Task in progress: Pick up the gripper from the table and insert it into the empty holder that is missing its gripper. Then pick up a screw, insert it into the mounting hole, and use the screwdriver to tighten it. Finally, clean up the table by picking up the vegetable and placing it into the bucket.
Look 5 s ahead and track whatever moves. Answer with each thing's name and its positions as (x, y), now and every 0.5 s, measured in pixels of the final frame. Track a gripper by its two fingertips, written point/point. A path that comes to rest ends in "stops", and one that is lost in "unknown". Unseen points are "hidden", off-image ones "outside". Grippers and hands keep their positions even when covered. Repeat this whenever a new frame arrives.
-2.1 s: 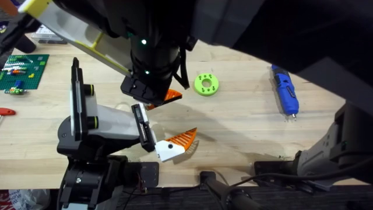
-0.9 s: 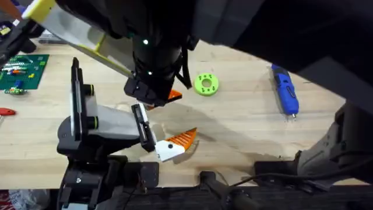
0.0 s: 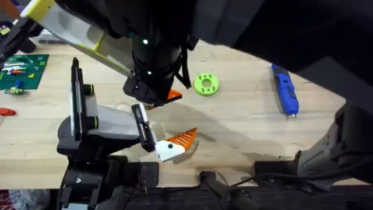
small black screw: hidden hidden hidden hidden hidden hidden hidden (153, 96) (156, 104) (159, 111) (159, 111)
robot's left gripper: (182, 98)/(196, 129) (182, 98)/(196, 129) (182, 98)/(196, 129) (182, 98)/(196, 129) (182, 98)/(196, 129) (182, 98)/(196, 129) (182, 98)/(196, 129) (182, 98)/(196, 129) (186, 106)/(192, 120) (189, 113)/(189, 113) (189, 113)/(189, 113)
robot's right gripper: (151, 94)/(151, 94) (151, 95)/(151, 95) (151, 97)/(151, 97) (151, 97)/(151, 97) (151, 97)/(151, 97) (149, 107)/(157, 86) (151, 111)/(164, 77) (172, 107)/(186, 70) (180, 98)/(198, 63) (178, 99)/(196, 66) (182, 102)/(203, 73)

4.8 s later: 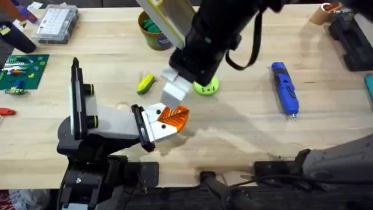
blue electric screwdriver: (286, 90) (286, 90) (286, 90) (286, 90) (286, 90) (286, 90) (286, 90) (285, 90) (289, 76) (307, 27) hidden
robot's right gripper: (172, 98)/(193, 68) (228, 85)/(253, 65) (277, 63)/(309, 59) (285, 66)/(313, 68) (273, 75)/(297, 75) (267, 80)/(290, 79) (268, 82)/(291, 81) (279, 82)/(282, 81) (279, 82)/(279, 82) (303, 9)/(303, 9) outside

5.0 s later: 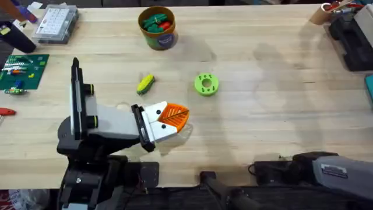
blue electric screwdriver: hidden hidden hidden hidden (176, 5) (171, 8) (171, 21) (166, 31) (158, 38) (151, 44) (150, 50)
robot's right gripper: outside outside outside outside outside outside outside outside (142, 9)/(142, 9) (133, 25)/(133, 25) (134, 41)/(134, 41)

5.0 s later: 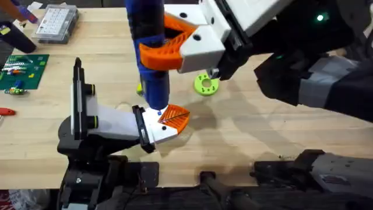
blue electric screwdriver: (150, 50) (152, 51) (148, 54) (146, 57) (146, 57) stops
robot's right gripper: (134, 41)/(134, 41) (137, 49)/(137, 49) (135, 52)/(135, 52) (131, 58)/(131, 58) (132, 59)/(132, 59) (132, 60)/(132, 60) (132, 60)/(132, 60) (132, 60)/(132, 60) (131, 61)/(131, 61) stops

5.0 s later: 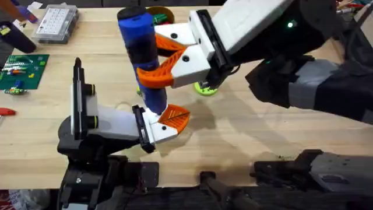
blue electric screwdriver: (146, 60) (146, 61) (147, 55) (156, 33) (182, 34) (206, 46) (231, 57) (251, 66) stops
small black screw: hidden hidden hidden (159, 113) (159, 113) (159, 113) (159, 113) (159, 112) (157, 107) (155, 101) (153, 97)
robot's left gripper: (190, 115)/(190, 115) (190, 115)/(190, 115) (190, 115)/(190, 115) (190, 115)/(190, 115) (190, 115)/(190, 115) (190, 115)/(190, 115) (190, 115)/(190, 115) (188, 110)/(191, 119) (183, 100)/(197, 131) stops
robot's right gripper: (132, 64)/(132, 64) (133, 66)/(133, 66) (130, 66)/(130, 66) outside (165, 18)/(165, 18) (218, 33)/(218, 33) (236, 63)/(236, 63) (240, 68)/(242, 61) (234, 63)/(244, 40) (232, 59)/(244, 34) (232, 59)/(244, 34)

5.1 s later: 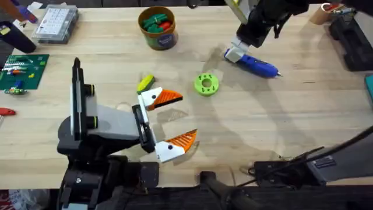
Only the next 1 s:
small black screw: (153, 97) (148, 92) (136, 85)

